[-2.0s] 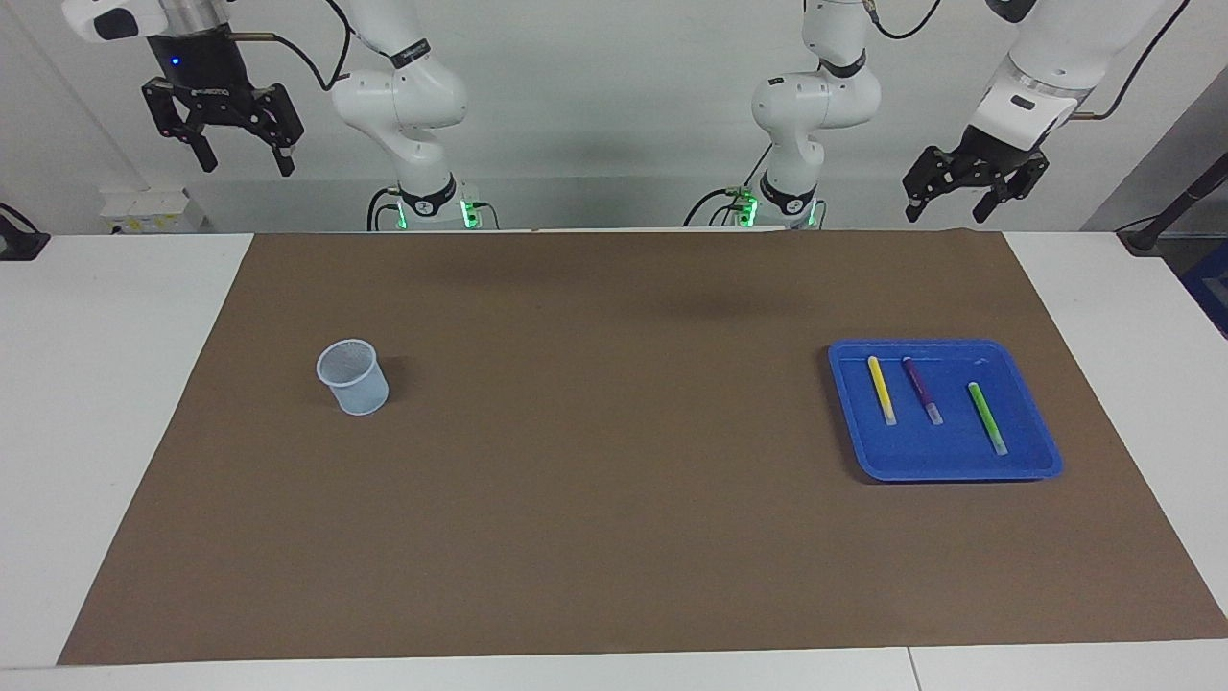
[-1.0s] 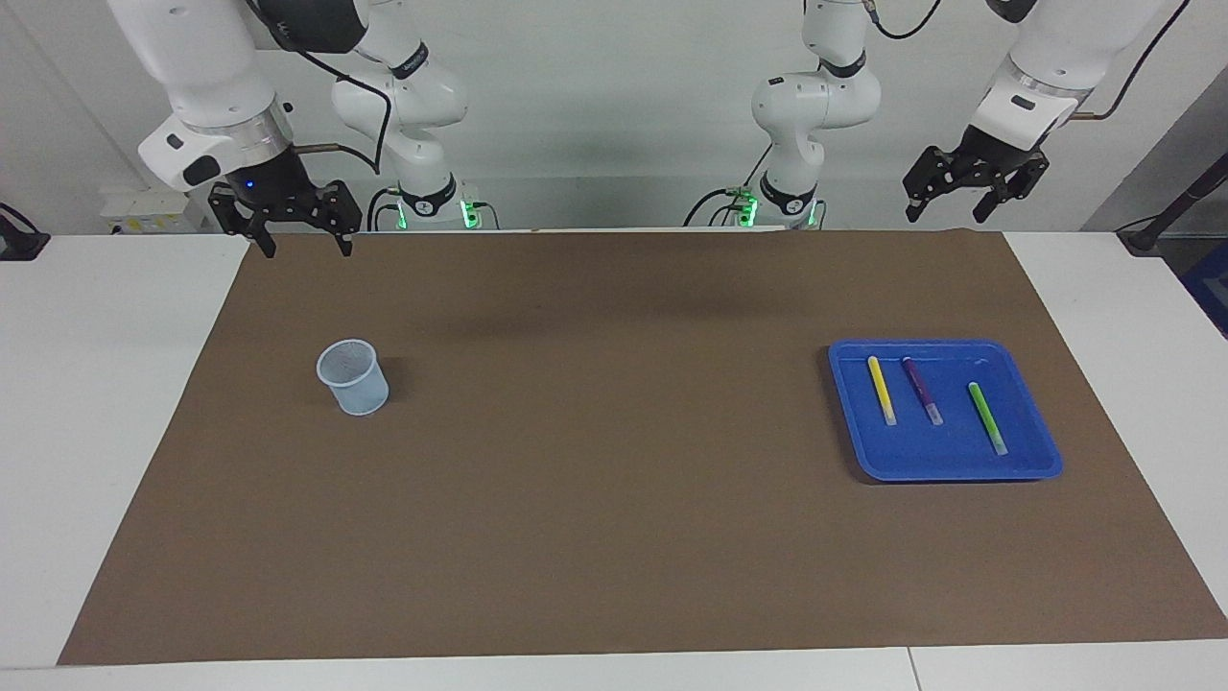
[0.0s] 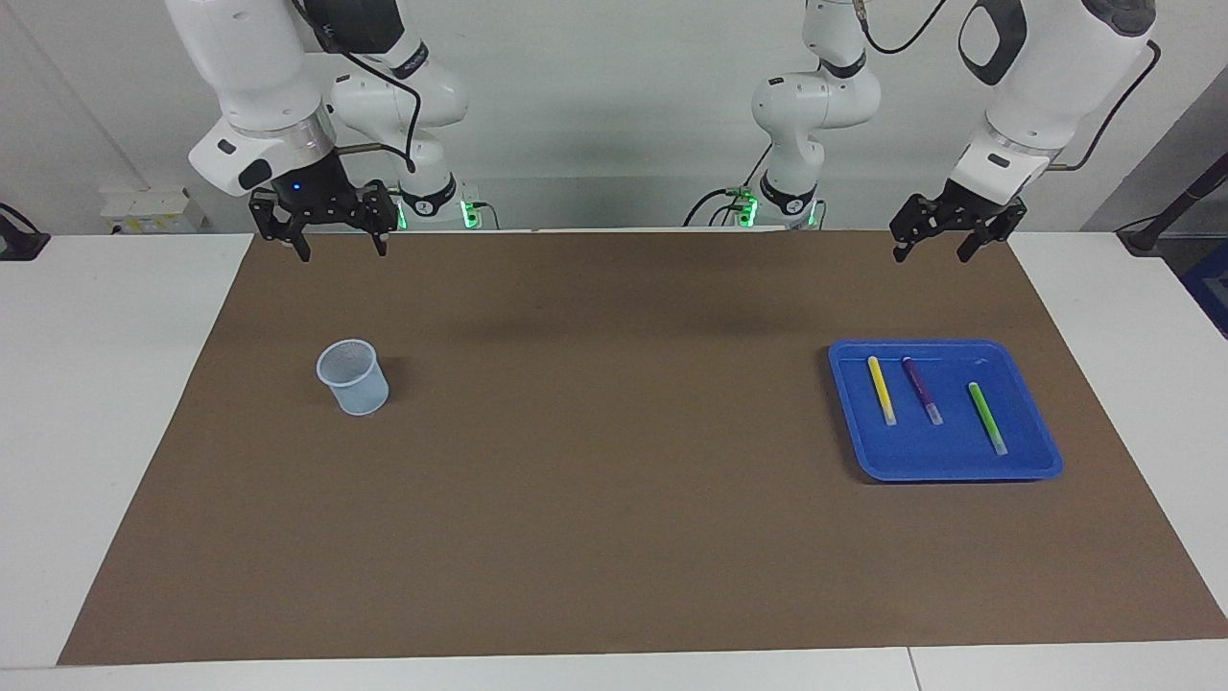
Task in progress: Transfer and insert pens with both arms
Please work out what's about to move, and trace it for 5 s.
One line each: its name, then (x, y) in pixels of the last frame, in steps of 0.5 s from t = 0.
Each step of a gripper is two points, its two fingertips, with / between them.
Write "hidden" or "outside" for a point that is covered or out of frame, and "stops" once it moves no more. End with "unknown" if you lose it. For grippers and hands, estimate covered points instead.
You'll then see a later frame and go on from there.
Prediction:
robot's left gripper: (902, 257)/(961, 256) (900, 298)/(957, 297) (908, 356)/(962, 352) (907, 392)/(958, 387) (890, 407)/(939, 403) (887, 411)/(934, 407) (876, 409)/(915, 407) (896, 410)/(905, 410) (896, 411)/(904, 410) (899, 410)/(908, 409) (911, 403)/(919, 401)
robot's right gripper: (310, 257)/(380, 252) (309, 257)/(380, 252) (312, 257)/(383, 252) (318, 257)/(388, 251) (323, 256)/(392, 249) (327, 256)/(395, 249) (335, 256)/(402, 248) (338, 254)/(405, 246) (348, 254)/(415, 244) (362, 254)/(428, 242) (379, 256)/(443, 241)

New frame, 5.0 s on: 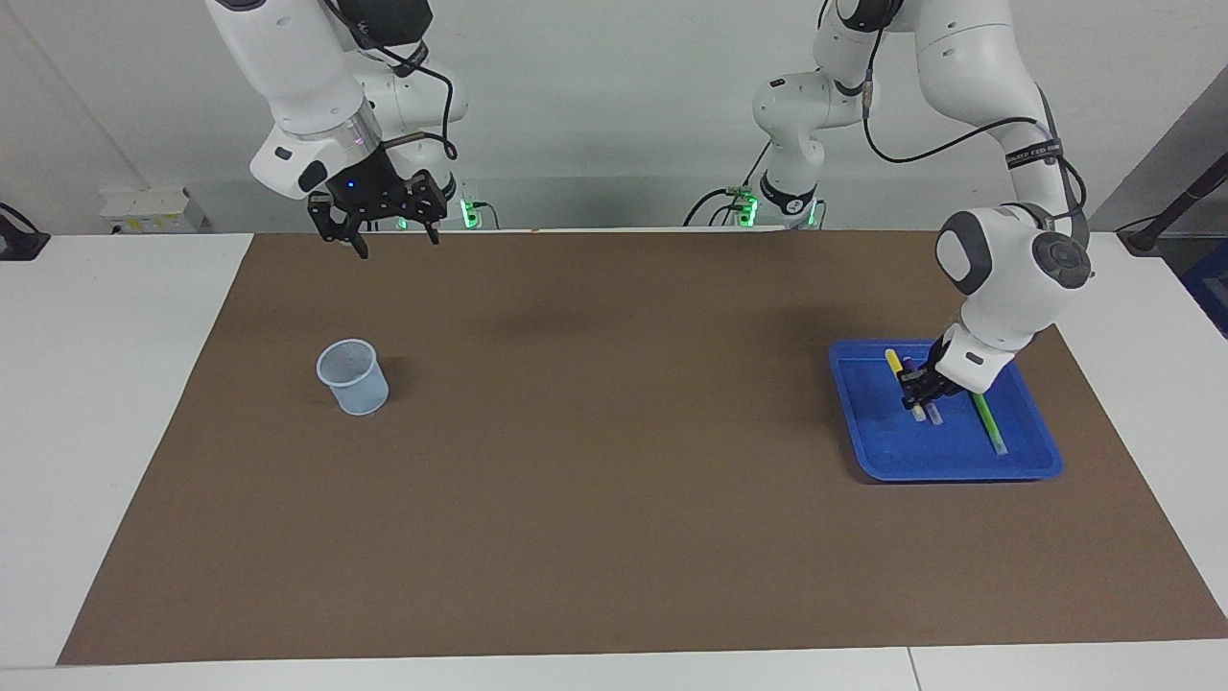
yellow pen: (904, 384) (881, 371) (857, 353) (832, 331) (782, 301) (736, 276) stops
robot's left gripper: (912, 403)/(920, 401) (901, 394)/(906, 389) (880, 369)/(880, 362) (828, 332)/(826, 326) (771, 308)/(769, 301) (760, 294)/(757, 287) stops
robot's right gripper: (378, 256)/(443, 241) (422, 265)/(482, 248) (495, 253)/(545, 242) (577, 245)/(614, 242) (648, 238)/(682, 233) (668, 253)/(703, 250) (687, 249)/(720, 244) (702, 257)/(726, 254) (705, 264)/(723, 263) stops

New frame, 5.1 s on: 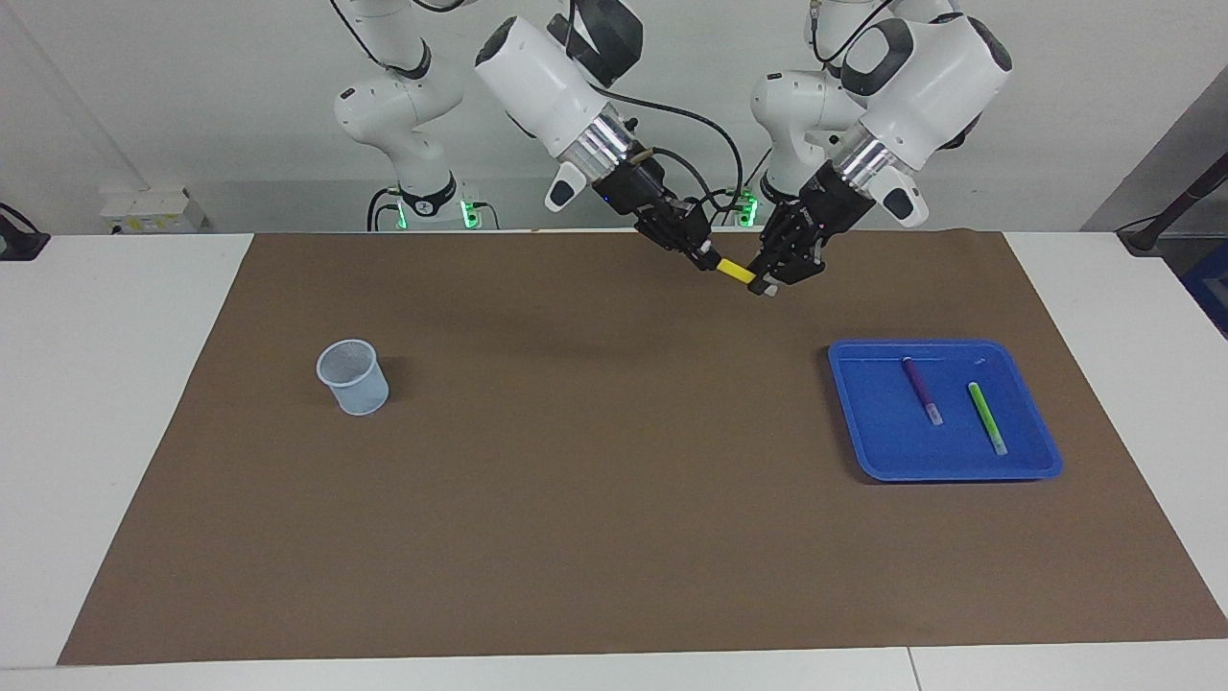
yellow pen: (733, 271) (712, 274) (564, 286) (417, 294) (360, 334) (356, 361) (355, 377) stops
robot's left gripper: (753, 292)/(747, 273) (755, 289)/(747, 262) (794, 276)/(802, 262) (847, 271)/(865, 267) (903, 274)/(928, 273) (932, 310)/(964, 309) (942, 354)/(973, 353) (942, 381)/(971, 378) (934, 403)/(963, 401) (925, 417)/(954, 415) (927, 418)/(951, 416)
robot's right gripper: (709, 267)/(716, 267) (656, 285)/(666, 283) (547, 295)/(558, 292) (415, 302)/(426, 296) (353, 347)/(362, 340) (352, 354)/(361, 348) (338, 358)/(383, 329) (425, 335)/(479, 309) (514, 303)/(567, 291) (566, 285)/(614, 281) (590, 277)/(636, 272)

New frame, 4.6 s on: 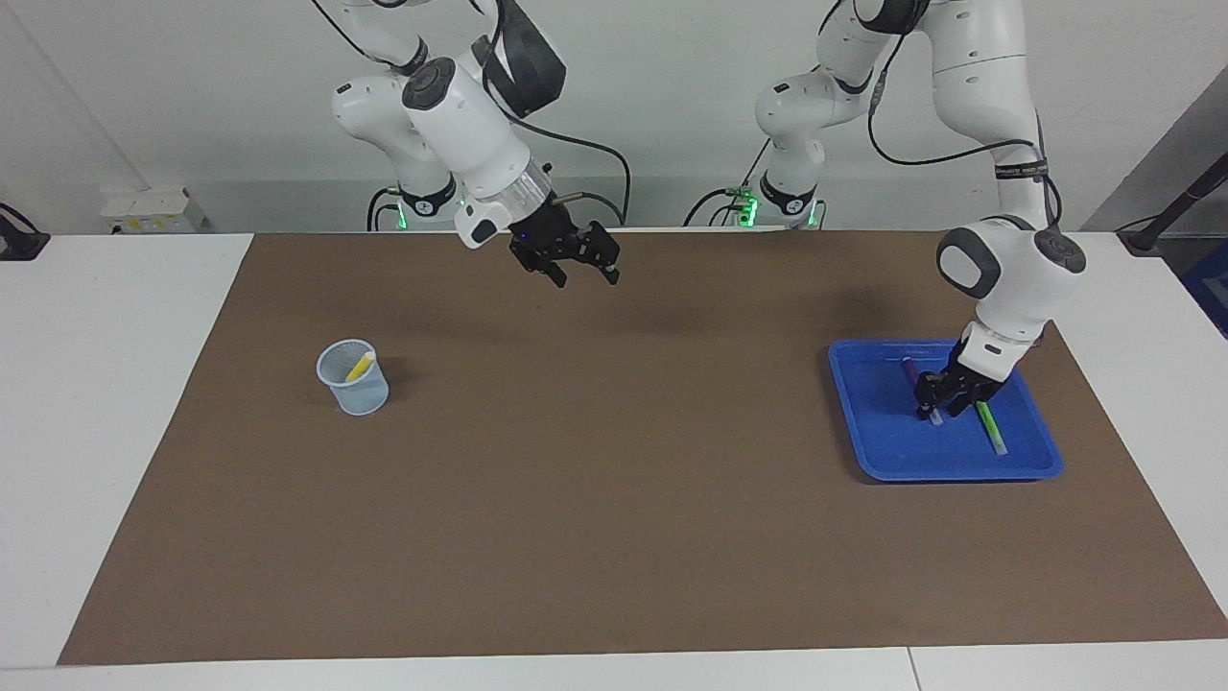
purple pen: (921, 390) (921, 390) (920, 388) (919, 380) (924, 365) (910, 347) (870, 333) (833, 306) (799, 280) (776, 263) (774, 261)
robot's left gripper: (926, 418)/(953, 415) (927, 418)/(947, 417) (928, 417)/(937, 416) (926, 412)/(934, 411) (933, 397)/(942, 396) (928, 375)/(935, 372) (889, 363)/(892, 358) (847, 348)/(847, 341) (823, 306)/(821, 299) (798, 286)/(795, 279) (797, 284)/(794, 277)
robot's right gripper: (570, 283)/(617, 280) (591, 276)/(637, 271) (591, 277)/(638, 272) (598, 272)/(643, 266) (603, 273)/(646, 269) (605, 272)/(648, 268) (605, 272)/(649, 268) (640, 265)/(682, 256) (689, 249)/(732, 236) (745, 245)/(790, 229) (751, 251)/(788, 239)

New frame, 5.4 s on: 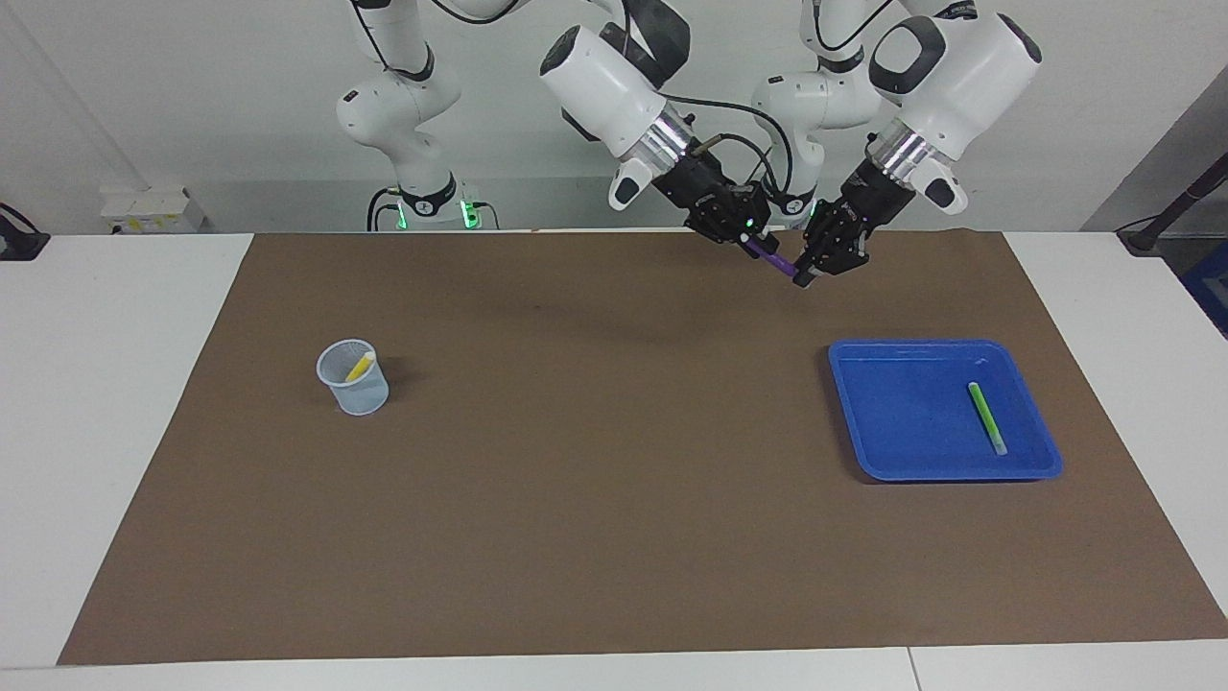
purple pen: (775, 261) (775, 261) (672, 300) (516, 307) (421, 307) (331, 347) (351, 367) (357, 377) stops
robot's left gripper: (802, 284)/(799, 277) (803, 285)/(797, 274) (815, 290)/(798, 255) (840, 278)/(843, 255) (871, 267)/(902, 258) (896, 276)/(940, 274) (914, 316)/(964, 319) (930, 340)/(981, 345) (943, 369)/(994, 373) (939, 373)/(990, 377) (944, 375)/(997, 383)
robot's right gripper: (764, 256)/(773, 253) (762, 257)/(771, 255) (672, 301)/(683, 298) (503, 314)/(515, 310) (378, 327)/(388, 321) (322, 354)/(332, 348) (331, 353)/(345, 345) (323, 356)/(375, 328) (347, 349)/(399, 318) stops

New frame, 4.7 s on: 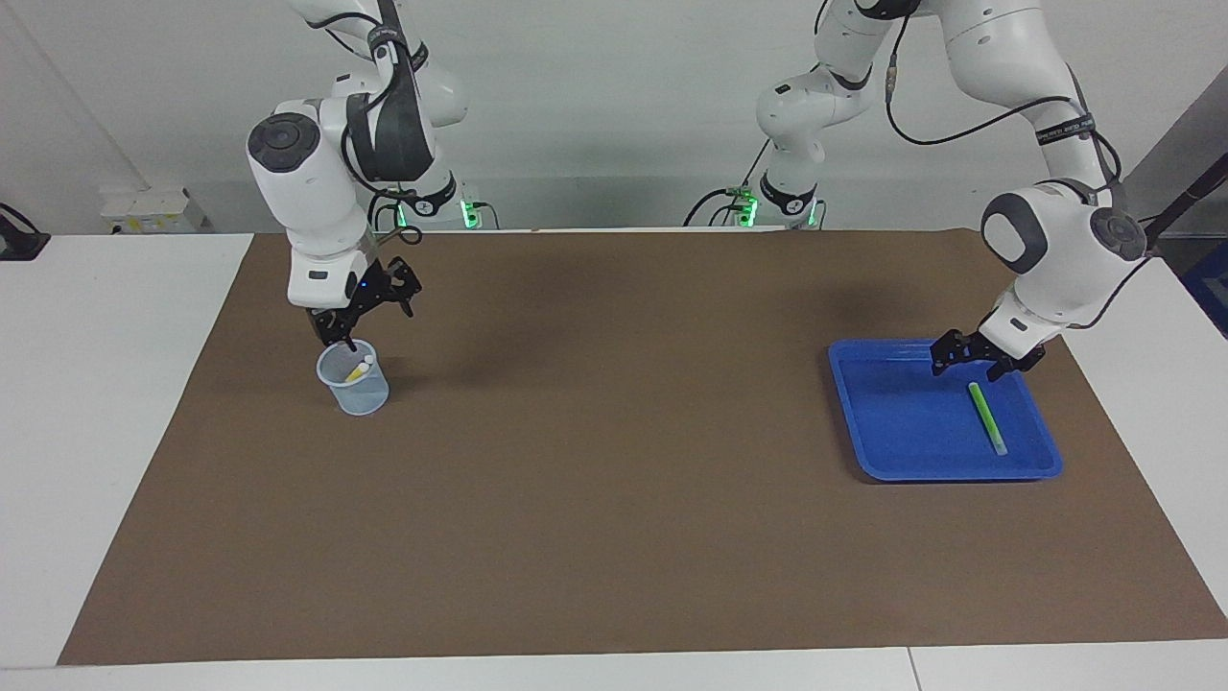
green pen: (986, 418) (986, 418) (986, 418) (986, 418) (984, 418) (980, 414) (973, 395) (958, 380) (925, 375) (868, 357) (823, 325)
robot's left gripper: (940, 374)/(992, 381) (947, 376)/(1001, 385) (959, 390)/(1011, 397) (958, 407)/(999, 412) (978, 414)/(987, 415) (978, 413)/(987, 414) (972, 385)/(980, 385) (946, 378)/(951, 374) (923, 377)/(925, 372) (859, 360)/(858, 354) (820, 328)/(818, 320)
robot's right gripper: (355, 348)/(407, 316) (355, 348)/(407, 316) (361, 347)/(412, 316) (361, 347)/(412, 316) (367, 347)/(417, 315) (370, 347)/(420, 314) (370, 347)/(420, 314) (382, 343)/(431, 311) (431, 328)/(481, 299) (522, 293)/(572, 270) (609, 269)/(658, 253)

